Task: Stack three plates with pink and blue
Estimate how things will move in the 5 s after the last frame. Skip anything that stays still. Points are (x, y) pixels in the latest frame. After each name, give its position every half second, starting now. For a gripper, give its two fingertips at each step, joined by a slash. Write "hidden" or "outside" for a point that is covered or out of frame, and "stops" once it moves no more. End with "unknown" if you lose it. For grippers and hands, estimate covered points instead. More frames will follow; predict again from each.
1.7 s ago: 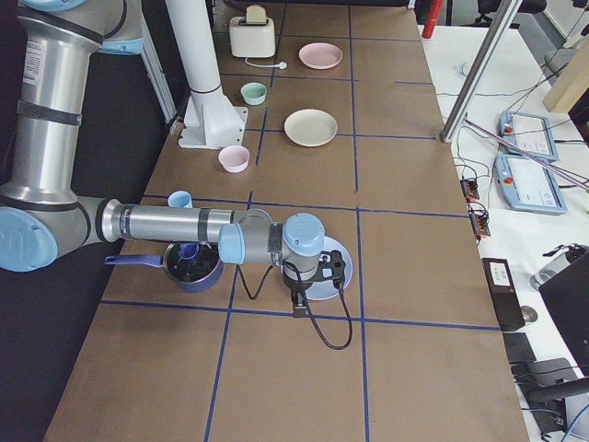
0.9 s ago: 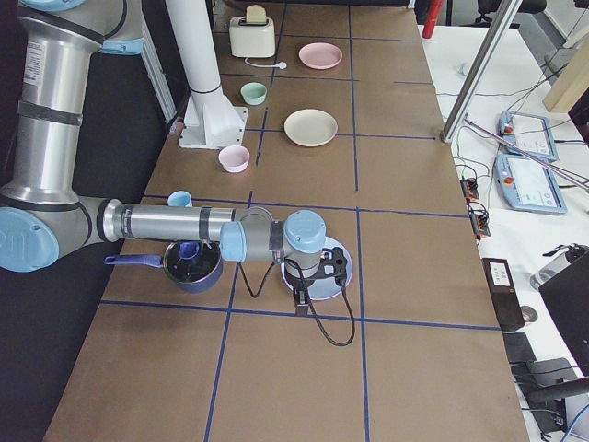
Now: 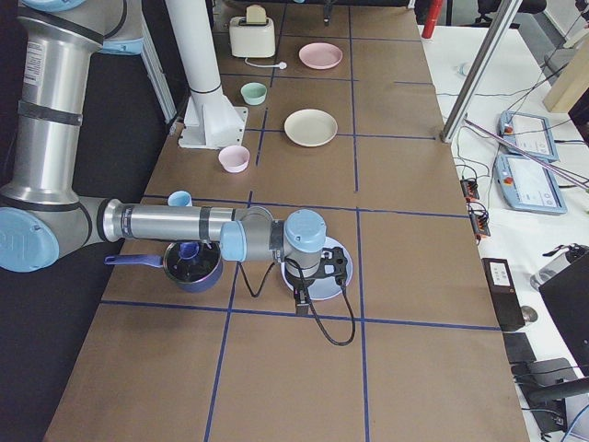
pink plate: (320, 56) (320, 57) (319, 59) (326, 66) (336, 76) (326, 97) (309, 123) stops
robot's left gripper: (326, 27)/(324, 33) (322, 48)/(321, 53) (320, 54)/(320, 57) (322, 56)/(322, 56) (335, 64)/(335, 64) (316, 99)/(316, 99) (306, 110)/(306, 111) (308, 105)/(309, 109) (331, 68)/(329, 74) (336, 18)/(331, 24) (315, 0)/(312, 6)
robot's right gripper: (297, 277)/(300, 308) (297, 277)/(300, 309) (297, 278)/(300, 309) (297, 277)/(299, 309) (297, 278)/(299, 309) (296, 278)/(299, 310) (296, 279)/(298, 310) (299, 275)/(302, 306) (304, 264)/(309, 295) (311, 260)/(316, 290) (313, 259)/(314, 290)

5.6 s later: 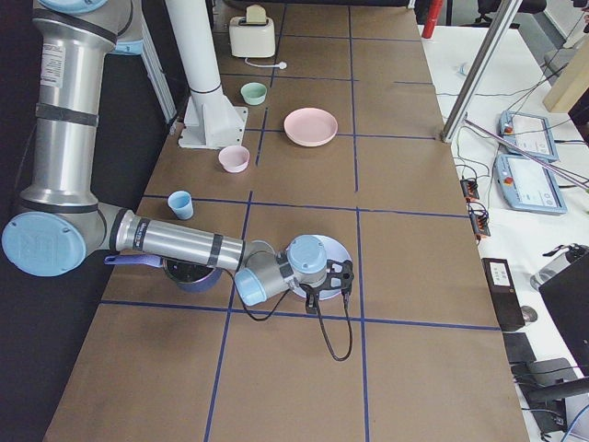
blue plate: (317, 267) (317, 267) (321, 253) (328, 228) (334, 195) (335, 144) (328, 122) (315, 122) (312, 123) stops
robot's right gripper: (317, 277)/(314, 305) (313, 287)/(310, 313) (310, 292)/(310, 303) (314, 274)/(314, 276) (336, 214)/(335, 216) (334, 156)/(333, 157) (316, 132)/(315, 133) (307, 133)/(307, 135) (317, 131)/(313, 146) (345, 156)/(346, 176) (356, 217)/(365, 241)

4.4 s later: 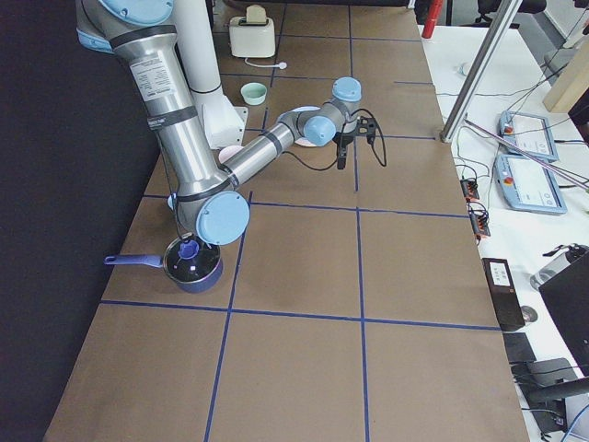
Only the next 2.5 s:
robot's right gripper: (341, 149)/(340, 169) (357, 207)/(365, 231) (327, 272)/(336, 302) (301, 294)/(306, 326) stops

